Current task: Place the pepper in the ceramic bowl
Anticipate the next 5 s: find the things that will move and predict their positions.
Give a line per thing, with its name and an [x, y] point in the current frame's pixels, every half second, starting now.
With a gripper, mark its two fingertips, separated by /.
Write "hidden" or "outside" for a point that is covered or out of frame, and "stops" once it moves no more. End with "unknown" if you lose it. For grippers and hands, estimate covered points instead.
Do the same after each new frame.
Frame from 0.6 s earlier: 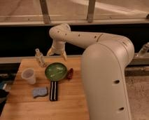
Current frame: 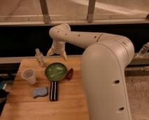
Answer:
robot's right gripper: [49, 57]/[65, 60] [49, 57]/[65, 60] [49, 57]/[65, 60] [54, 58]/[69, 62] [61, 60]/[75, 65] [66, 62]/[80, 67] [66, 62]/[79, 67] [68, 64]/[81, 68] [74, 67]/[86, 71] [72, 69]/[84, 74] [70, 71]/[82, 76]

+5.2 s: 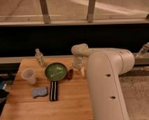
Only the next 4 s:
dark red pepper: [70, 74] [70, 74] [70, 75] [71, 75] [72, 76] [72, 73] [70, 66] [59, 61] [51, 61]
green ceramic bowl: [56, 72] [54, 72] [53, 72] stops
robot's right gripper: [69, 71]/[82, 76] [67, 72]/[80, 77] [66, 73]/[78, 78] [66, 74]/[78, 79] [70, 76]/[74, 78] [72, 75]/[73, 75] [71, 67]/[72, 67] [60, 61]/[61, 62] [50, 63]/[51, 63]

